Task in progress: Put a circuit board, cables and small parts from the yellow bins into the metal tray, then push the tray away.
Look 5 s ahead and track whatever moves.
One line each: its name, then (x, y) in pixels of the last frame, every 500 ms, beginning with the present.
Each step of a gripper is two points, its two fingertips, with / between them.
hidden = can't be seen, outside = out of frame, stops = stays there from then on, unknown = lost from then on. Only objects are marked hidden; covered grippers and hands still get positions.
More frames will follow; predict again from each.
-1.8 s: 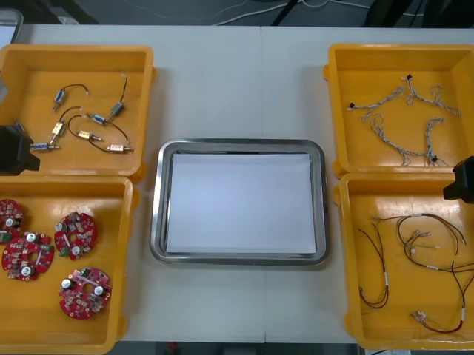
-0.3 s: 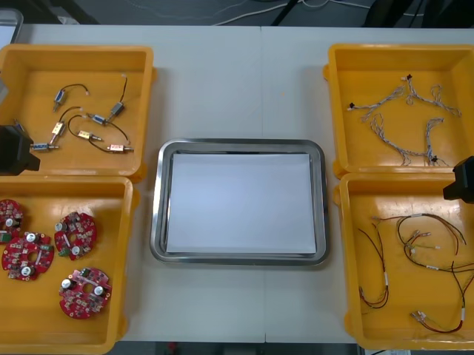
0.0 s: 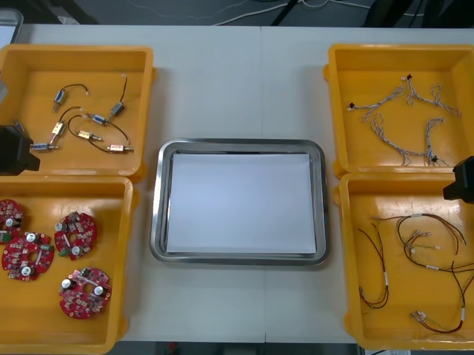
robot's left gripper: (36, 166)/(6, 167) (36, 166)/(6, 167) (36, 166)/(6, 167) (36, 166)/(6, 167) (36, 166)/(6, 167) (40, 177)/(10, 179) (20, 184)/outside (11, 209)/outside (29, 219)/(4, 239) (31, 230)/(9, 251) (37, 237)/(17, 259)
robot's right gripper: (446, 196)/outside (446, 196)/outside (446, 196)/outside (446, 196)/outside (446, 196)/outside (444, 205)/(473, 209) (444, 222)/(470, 220) (444, 236)/(463, 221) (452, 246)/(464, 224) (439, 257)/(448, 235) (438, 275)/(446, 253)

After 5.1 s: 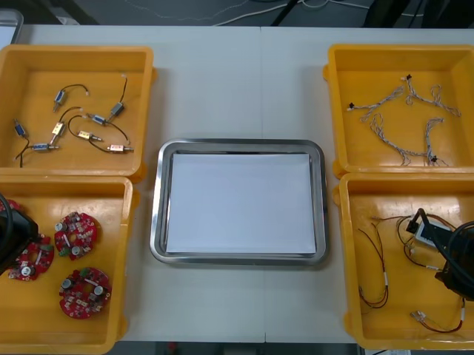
round red circuit board: (27, 256) (27, 256) (27, 256) (27, 256) (27, 256) (27, 256) (29, 255) (29, 252) (23, 251) (27, 241) (44, 217)
red, black and yellow cable: (433, 257) (433, 257) (433, 257) (433, 257) (432, 256) (432, 254) (434, 245) (459, 234) (460, 214) (456, 202) (443, 204)
robot's left gripper: (37, 240)/(17, 262) (35, 244)/(16, 267) (39, 231)/(21, 253) (45, 233)/(28, 255) (53, 235)/(37, 257) (52, 236)/(36, 258) (48, 242)/(41, 252) (46, 246)/(45, 248) (46, 251)/(44, 254) (26, 244)/(24, 247) (8, 224)/(5, 226)
robot's right gripper: (438, 276)/(447, 254) (438, 281)/(446, 258) (426, 280)/(432, 257) (428, 284)/(434, 261) (427, 275)/(429, 270) (427, 270)/(427, 269) (436, 257)/(436, 256) (467, 249)/(467, 248) outside (450, 209)/(450, 208) (429, 208)/(430, 207)

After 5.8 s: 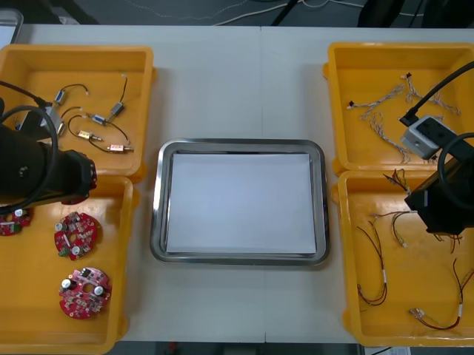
round red circuit board: (71, 180) (98, 192) (125, 202) (154, 209) (182, 212) hidden hidden hidden hidden (195, 217) (195, 217)
robot's left gripper: (85, 190)/(82, 191) (115, 199)/(112, 200) (141, 218)/(137, 218) (168, 219)/(165, 219) (197, 222)/(194, 222) (208, 220)/(205, 220) (202, 228)/(199, 229) (204, 229)/(201, 229) (206, 228)/(203, 228) (214, 228)/(195, 229) (224, 223)/(200, 225)

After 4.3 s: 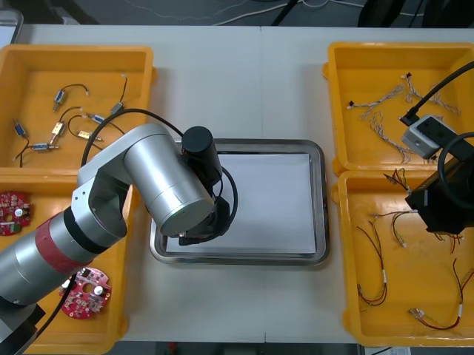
red, black and yellow cable: (422, 207) (422, 207) (421, 210) (410, 215) (361, 208) (316, 205) (289, 211) (278, 221) (276, 228) stops
robot's left gripper: (207, 228)/(201, 228) (218, 227)/(196, 229) (202, 205)/(175, 208) (133, 171)/(106, 172) (70, 169)/(43, 171) (45, 173)/(19, 178) (44, 151)/(20, 145) (73, 143)/(54, 132) (78, 141)/(64, 127) (60, 134)/(47, 117) (44, 131)/(34, 111)
robot's right gripper: (409, 203)/(410, 202) (409, 203)/(410, 202) (409, 203)/(410, 202) (403, 219)/(404, 219) (354, 217)/(355, 216) (310, 210)/(311, 210) (280, 215)/(280, 214) (269, 228)/(269, 227) (267, 235)/(267, 234) (266, 246)/(268, 222) (262, 248)/(264, 224)

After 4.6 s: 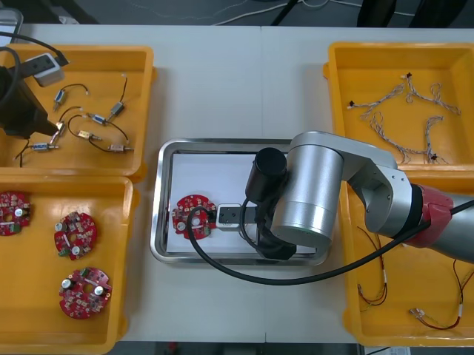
robot's left gripper: (55, 131)/(42, 113) (41, 131)/(34, 110) (35, 134)/(27, 113) (31, 125)/(21, 104) (31, 146)/(23, 126) (30, 156)/(22, 136) (24, 151)/(16, 132) (38, 147)/(29, 128) (43, 155)/(35, 136) stops
robot's right gripper: (266, 247)/(268, 222) (265, 246)/(267, 220) (308, 215)/(312, 189) (357, 186)/(369, 164) (413, 177)/(434, 161) (424, 170)/(449, 159) (433, 162)/(459, 154) (428, 152)/(453, 144) (431, 150)/(453, 140) (419, 132)/(440, 123) (424, 130)/(445, 121)

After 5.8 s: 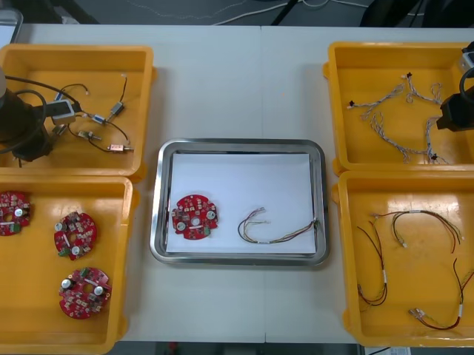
small blue solenoid with wire: (38, 146) (37, 145) (34, 134) (32, 124) (32, 120) (44, 122) (70, 125) (94, 130) (124, 142) (155, 149) (172, 148)
twisted white cable: (432, 138) (432, 138) (432, 138) (432, 138) (432, 138) (432, 138) (432, 138) (432, 138) (430, 134) (428, 127) (428, 122)
robot's left gripper: (49, 149)/(46, 143) (48, 148)/(46, 142) (44, 134)/(42, 128) (41, 123)/(39, 116) (39, 122)/(37, 115) (57, 119)/(52, 114) (82, 119)/(75, 115) (103, 127)/(96, 124) (129, 143)/(121, 141) (152, 151)/(144, 149) (179, 152)/(171, 151)
robot's right gripper: (440, 126)/(464, 123) (433, 126)/(457, 124) (422, 135)/(445, 134) (425, 146)/(447, 146) (416, 145)/(438, 145) (417, 141)/(436, 141) (417, 142)/(434, 142) (423, 145)/(429, 145) (423, 144)/(424, 144) (422, 129)/(423, 129) (421, 124)/(421, 124)

